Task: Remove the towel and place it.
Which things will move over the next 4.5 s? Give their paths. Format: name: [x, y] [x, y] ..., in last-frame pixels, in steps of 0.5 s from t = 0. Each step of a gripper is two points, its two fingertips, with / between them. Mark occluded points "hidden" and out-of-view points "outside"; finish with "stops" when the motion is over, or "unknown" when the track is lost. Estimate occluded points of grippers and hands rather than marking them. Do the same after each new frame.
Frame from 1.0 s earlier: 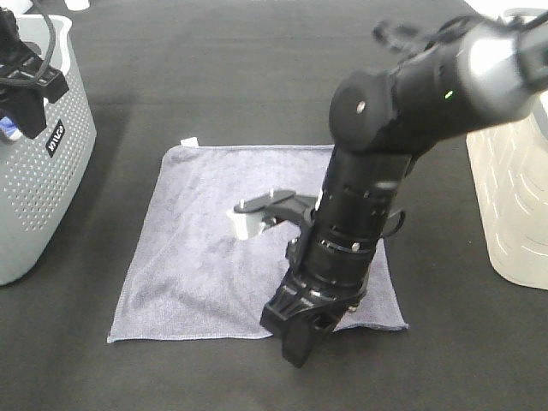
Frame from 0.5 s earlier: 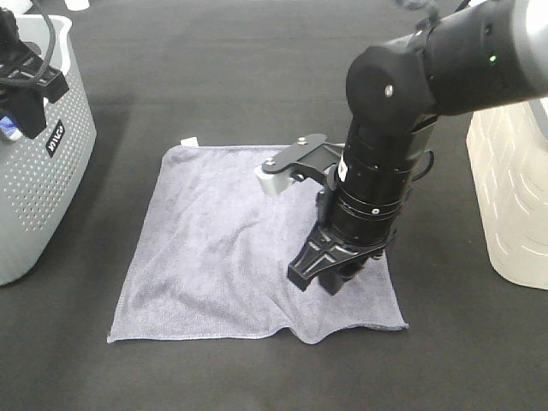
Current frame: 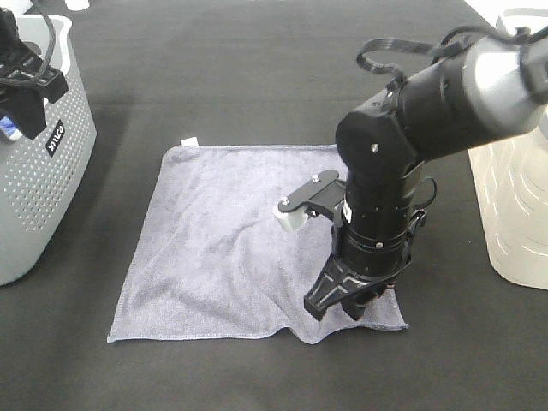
right gripper: [354, 319]/[363, 307] [365, 309]/[374, 299] [377, 299]/[385, 291] [381, 269]/[388, 263] [426, 119]/[433, 115] outside outside outside outside outside

